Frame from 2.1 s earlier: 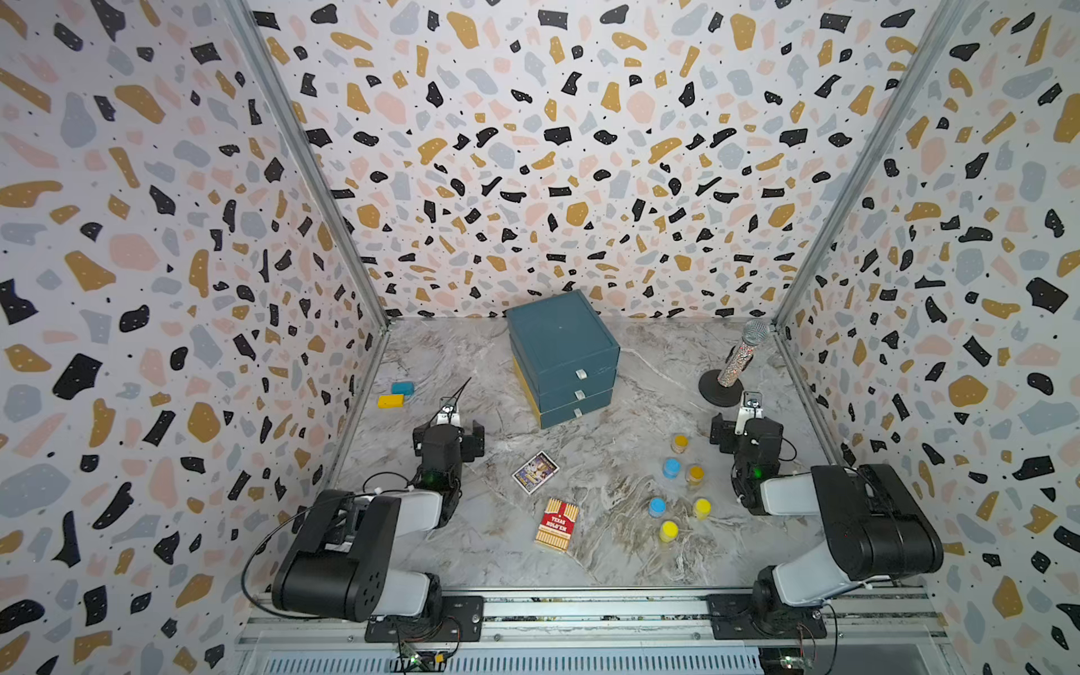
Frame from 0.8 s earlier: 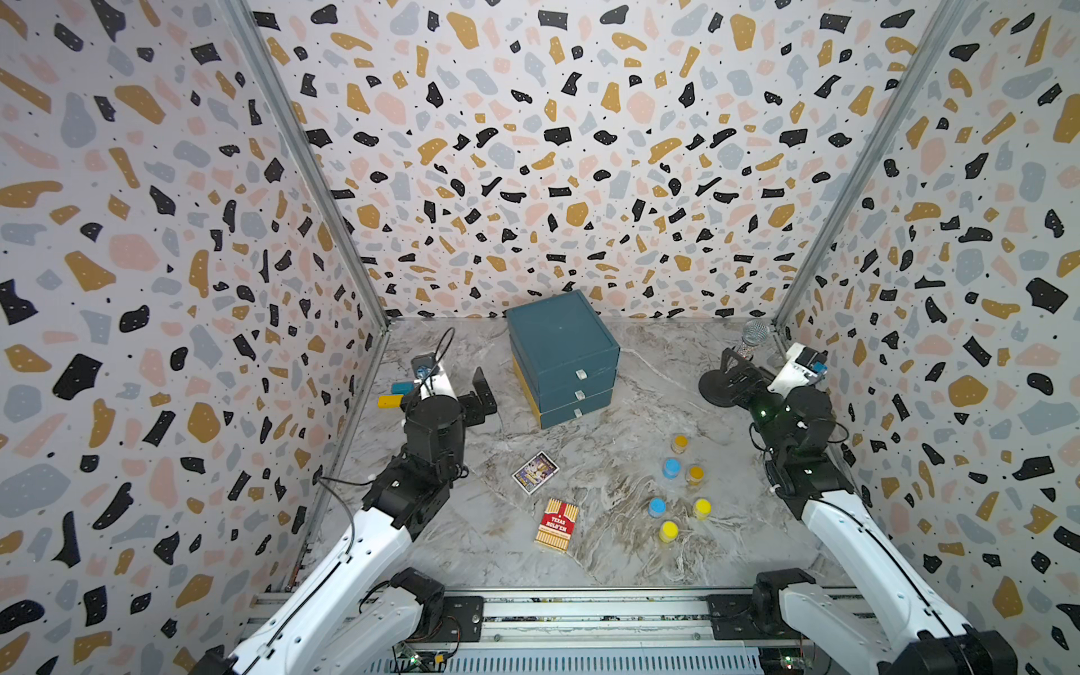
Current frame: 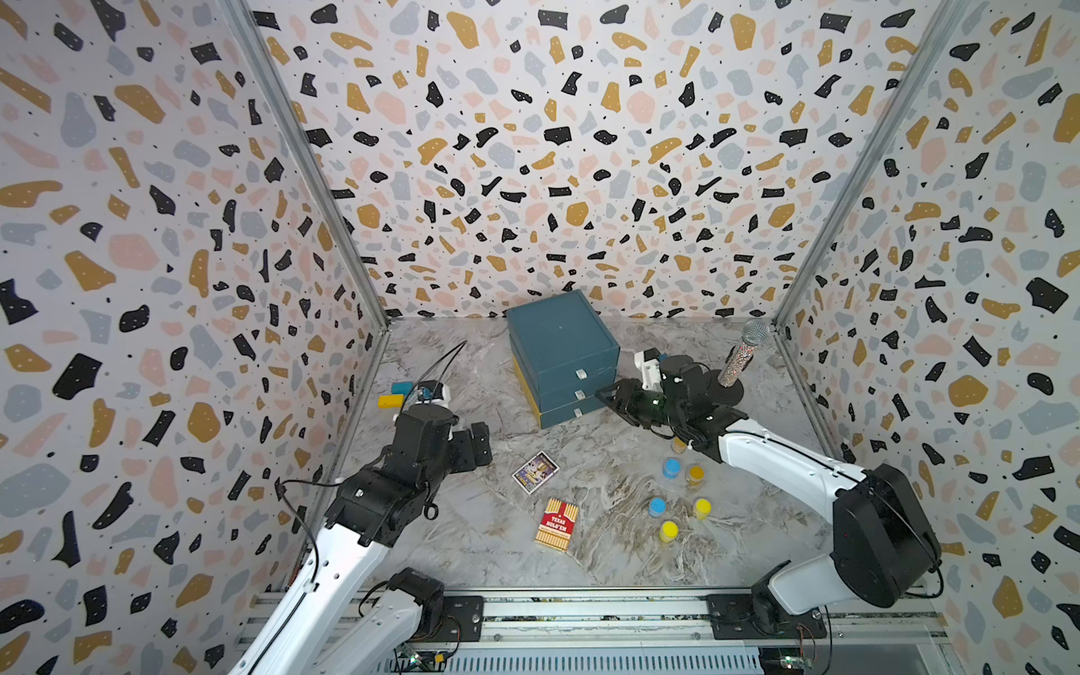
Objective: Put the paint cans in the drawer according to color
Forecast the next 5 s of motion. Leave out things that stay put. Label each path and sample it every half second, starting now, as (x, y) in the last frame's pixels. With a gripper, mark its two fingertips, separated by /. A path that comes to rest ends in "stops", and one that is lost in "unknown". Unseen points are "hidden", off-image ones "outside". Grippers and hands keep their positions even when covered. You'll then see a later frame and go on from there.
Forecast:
teal top drawer: (567, 349) (567, 349) (567, 350) (571, 356) (574, 362) (585, 380) (594, 396) stops
right gripper: (599, 397)/(604, 390) (589, 386)/(593, 380) (579, 377)/(583, 372) (583, 383)/(587, 378) (588, 390)/(592, 386) (603, 412)/(606, 408) (616, 433)/(619, 428) (621, 440)/(625, 434) (655, 445)/(661, 435) (686, 446)/(691, 430) (674, 442)/(680, 429)

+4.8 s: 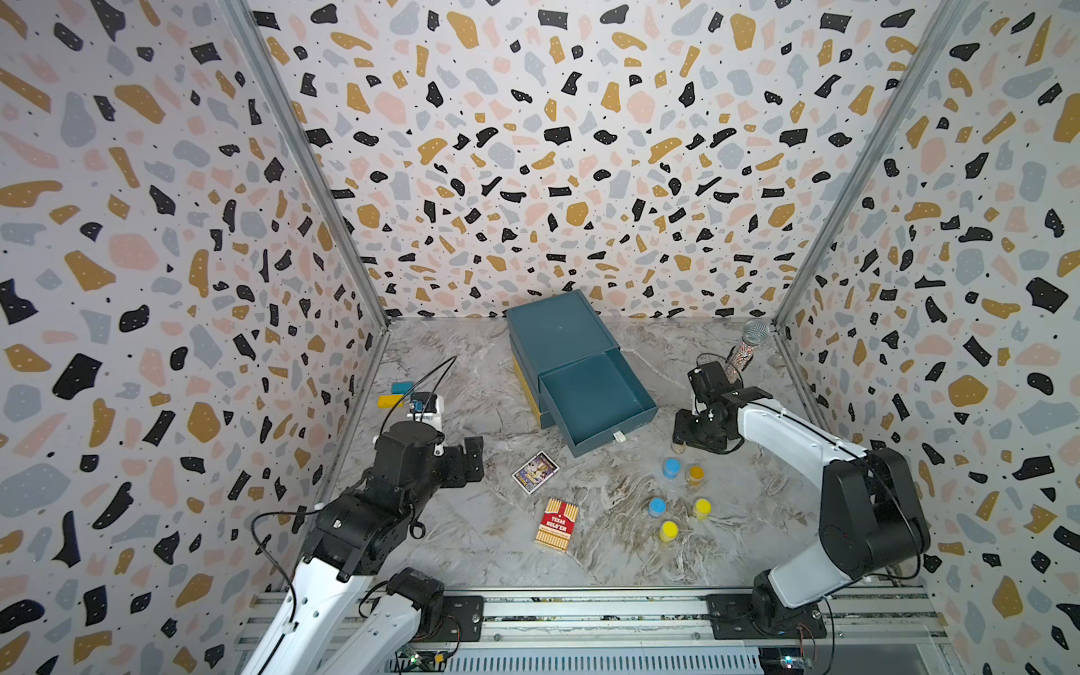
right gripper: (675, 442)/(680, 427) (673, 442)/(680, 432) (671, 421)/(678, 412) (661, 378)/(666, 367) (617, 398)/(625, 390) (619, 400)/(628, 391) (641, 407)/(648, 394) (685, 462)/(694, 451) (682, 474)/(698, 466) stops

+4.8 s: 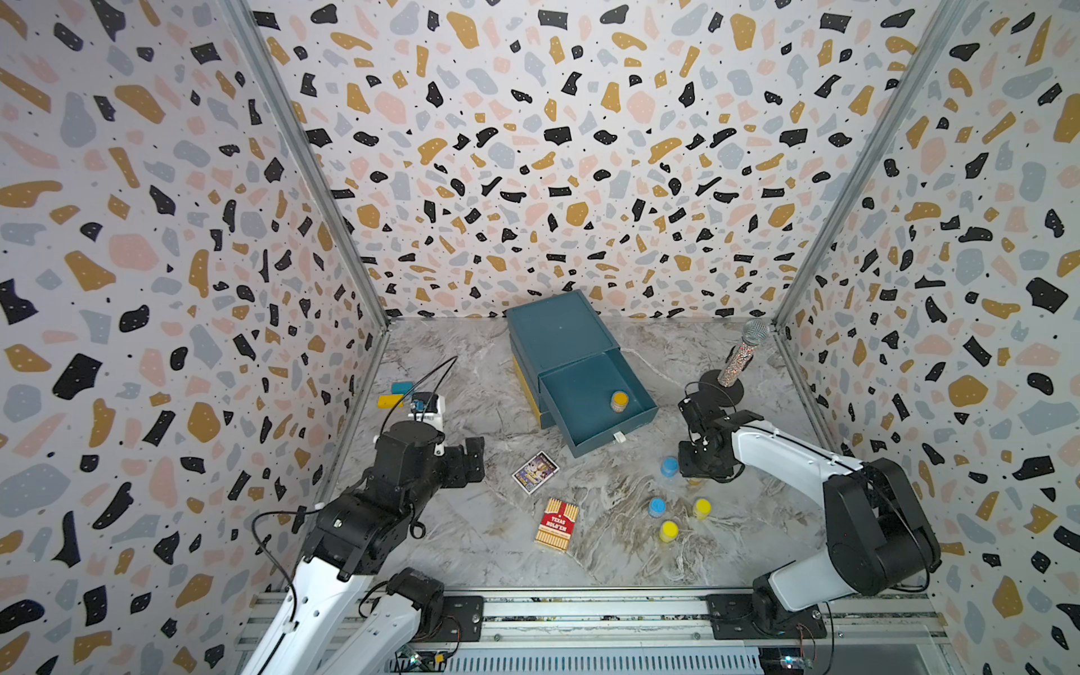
teal top drawer: (597, 400) (597, 400) (597, 400) (597, 400) (597, 400) (597, 400) (597, 400) (596, 398) (585, 383) (568, 359) (562, 347)
orange paint can: (694, 474) hidden hidden hidden hidden hidden (597, 420) (597, 420) (588, 407) (579, 390) hidden
right gripper: (683, 476)/(699, 469) (683, 476)/(699, 470) (685, 467)/(699, 462) (638, 443)/(651, 437) (589, 427)/(602, 420) (589, 422)/(605, 414) (610, 437)/(618, 423) (630, 462)/(623, 440) (603, 438)/(596, 420) (585, 401)/(579, 385) (575, 380)/(570, 365)

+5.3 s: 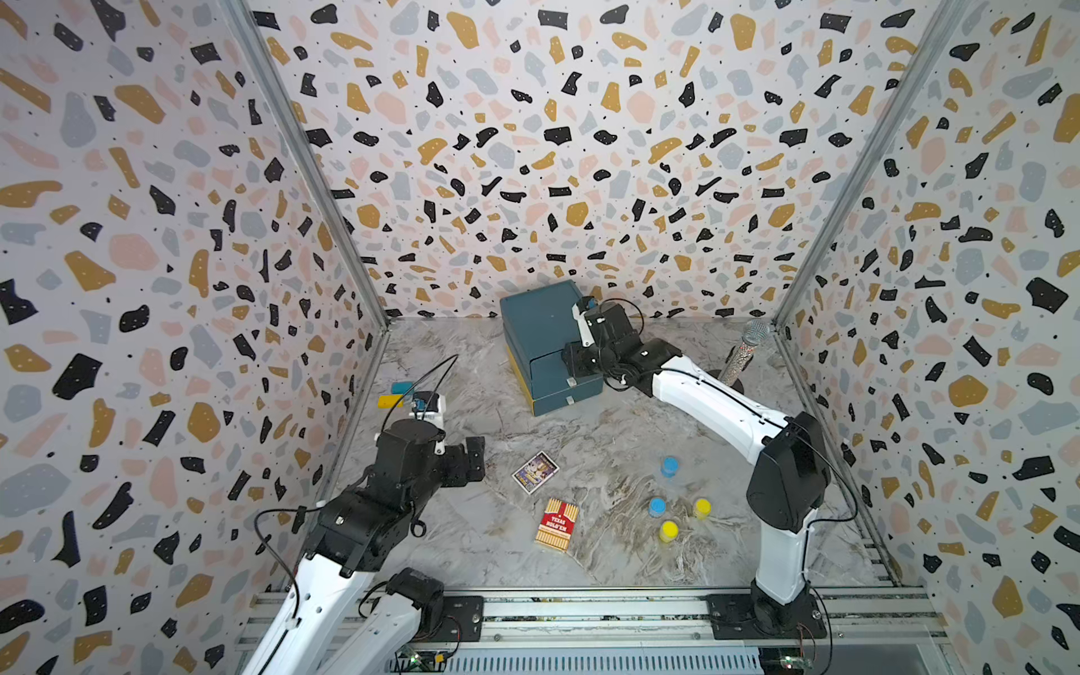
teal middle drawer: (559, 359) (559, 359) (559, 359) (559, 359) (559, 359) (559, 359) (560, 363) (573, 384) (578, 394) stops
right gripper: (570, 375)/(565, 359) (570, 380)/(567, 364) (583, 387)/(591, 379) (573, 381)/(581, 373) (569, 383)/(573, 377) (569, 381)/(572, 378) (571, 385)/(574, 381) (583, 407)/(587, 403) (590, 419)/(594, 416) (595, 430)/(600, 426) (617, 441)/(623, 431)

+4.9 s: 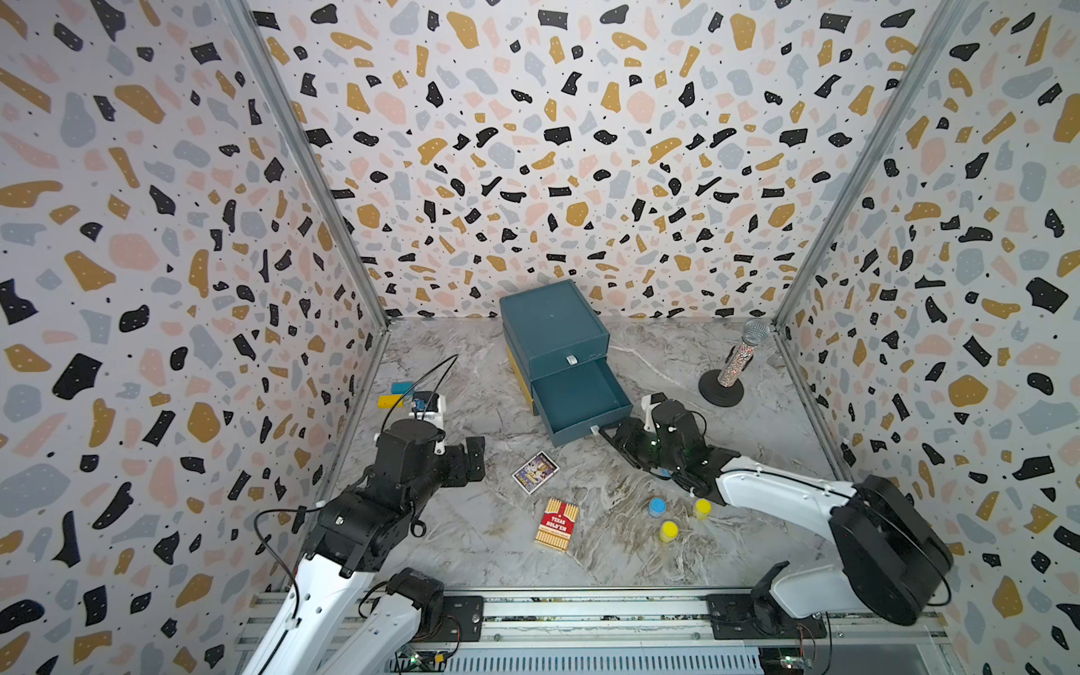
blue paint can: hidden (670, 467) (670, 467) (670, 467) hidden hidden hidden hidden hidden (599, 405) (599, 405)
right gripper: (601, 435)/(607, 427) (660, 457)/(665, 442) (660, 470)/(669, 457) (660, 472)/(672, 463) (656, 450)/(668, 442) (650, 415)/(658, 405) (614, 407)/(624, 399) (591, 410)/(603, 403) (592, 411)/(608, 403) (635, 428)/(634, 407) (645, 497)/(655, 486)

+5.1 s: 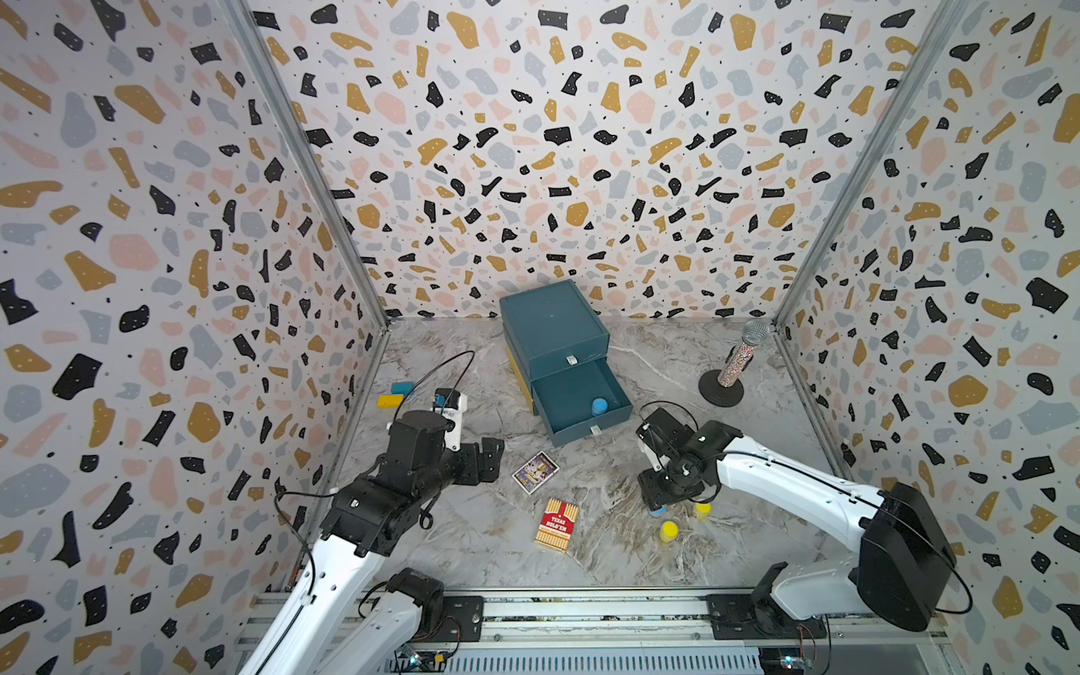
blue paint can: (656, 505) hidden hidden hidden hidden hidden hidden hidden hidden (573, 412) (572, 412)
left gripper: (489, 454)/(503, 440) (500, 458)/(515, 443) (501, 462)/(518, 447) (498, 464)/(515, 449) (484, 471)/(499, 456) (478, 473)/(491, 458) (480, 474)/(493, 459) (481, 474)/(494, 459) (483, 476)/(496, 461) (490, 483)/(505, 467) (493, 483)/(508, 467)
right gripper: (646, 506)/(658, 496) (649, 514)/(660, 501) (650, 515)/(660, 501) (650, 513)/(660, 503) (653, 501)/(663, 493) (607, 421)/(617, 414) (575, 421)/(587, 414) (567, 418)/(581, 411) (574, 424)/(588, 414) (607, 447)/(602, 429) (591, 449)/(586, 430)

